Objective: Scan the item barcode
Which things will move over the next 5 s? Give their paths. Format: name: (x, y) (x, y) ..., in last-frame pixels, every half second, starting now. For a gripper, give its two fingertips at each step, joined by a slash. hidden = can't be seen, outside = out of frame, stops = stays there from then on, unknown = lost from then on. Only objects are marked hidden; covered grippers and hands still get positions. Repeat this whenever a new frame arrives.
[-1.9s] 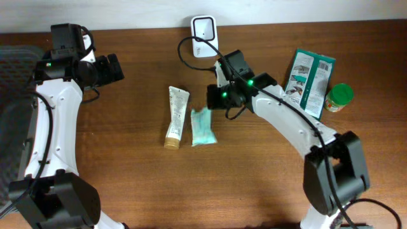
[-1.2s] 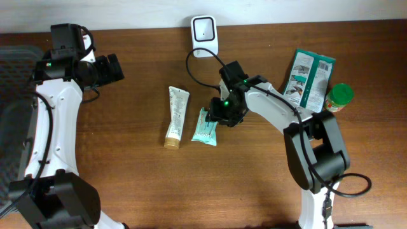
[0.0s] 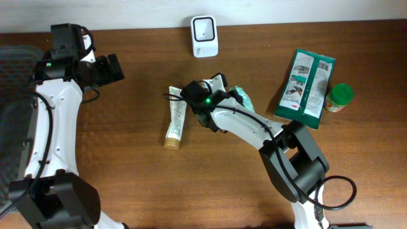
small mint-green packet: (240, 102) (228, 113) (219, 122) (219, 122) (217, 121) (209, 117) (209, 117) (209, 117) (211, 117) (212, 117) (217, 83)
robot's right gripper: (239, 99)/(239, 99) (202, 124)/(210, 119) (218, 107)/(219, 107) (207, 126)/(207, 126) (237, 123)/(237, 123) (195, 137)/(198, 137) (222, 101)/(236, 95) (214, 109)/(224, 105) (211, 117)/(215, 116) (221, 113)/(221, 113) (231, 78)/(231, 78)

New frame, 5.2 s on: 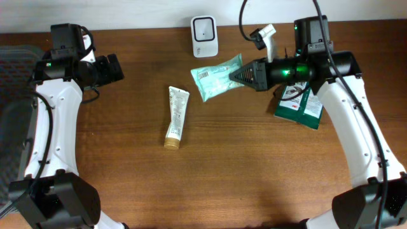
small mint-green packet: (219, 78) hidden hidden (209, 27) (209, 22) (210, 15) (230, 33) (303, 89) (324, 114) stops
robot's right gripper: (232, 76)/(232, 76) (219, 23)/(219, 22) (212, 26)/(213, 26) (212, 27)/(212, 27) (211, 29)/(211, 29) (214, 15)/(214, 15) (242, 22)/(242, 22) (325, 96)/(325, 97) (301, 77)/(319, 84) (187, 95)/(200, 95) (168, 113)/(180, 113)

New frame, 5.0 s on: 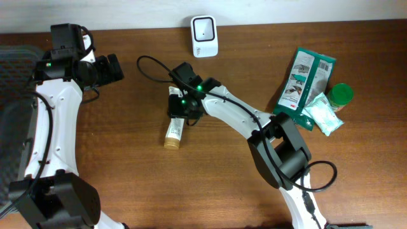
white tube with gold cap: (176, 118) (209, 117) (211, 118) (212, 118) (213, 116) (201, 118) (200, 119) (199, 119) (199, 119) (199, 119) (194, 120)
robot's right gripper: (168, 113)/(180, 113) (210, 114)/(211, 114) (204, 119)/(211, 116) (209, 110)/(209, 110) (216, 114)/(216, 114) (206, 111)/(206, 111) (200, 117)/(200, 117) (201, 113)/(201, 113) (194, 116)/(194, 116) (199, 112)/(199, 112) (189, 120)/(189, 120)

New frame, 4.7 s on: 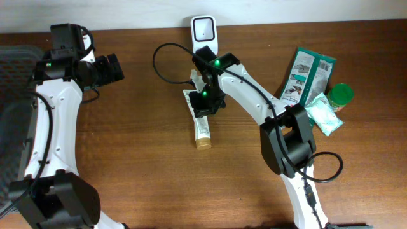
white tube with gold cap: (199, 119) (191, 121) (205, 117) (207, 117) (211, 115) (214, 114) (223, 103) (226, 90) (222, 88) (214, 92) (207, 101)
robot's right gripper: (196, 116)/(196, 116) (184, 127)/(184, 127) (206, 92)/(206, 92) (205, 111)/(205, 111) (203, 122)/(203, 122) (212, 109)/(212, 109) (229, 128)/(229, 128) (224, 95)/(235, 97) (221, 89)/(230, 93) (207, 113)/(208, 113) (209, 121)/(210, 121)

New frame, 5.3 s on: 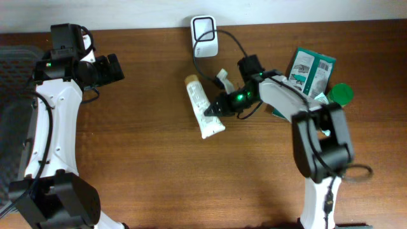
white tube with gold cap: (203, 107) (206, 80) (213, 16) (215, 33) (236, 59) (261, 86) (281, 107) stops
robot's right gripper: (206, 114)/(207, 114) (214, 94)/(214, 94) (221, 36)/(222, 35) (228, 46)/(228, 46) (217, 48)/(217, 48) (266, 97)/(267, 97) (272, 99)/(286, 101) (318, 132)/(361, 131) (320, 160)/(366, 152) (295, 149)/(337, 138) (278, 138)/(314, 128)

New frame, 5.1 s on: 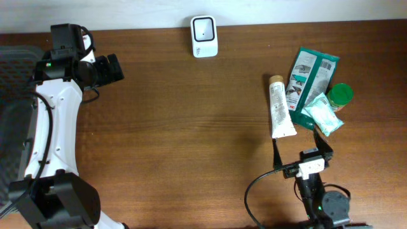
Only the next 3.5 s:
robot's left gripper: (84, 84)/(116, 71) (84, 84)/(116, 71) (85, 82)/(118, 70) (95, 122)/(132, 117) (106, 148)/(142, 150) stops

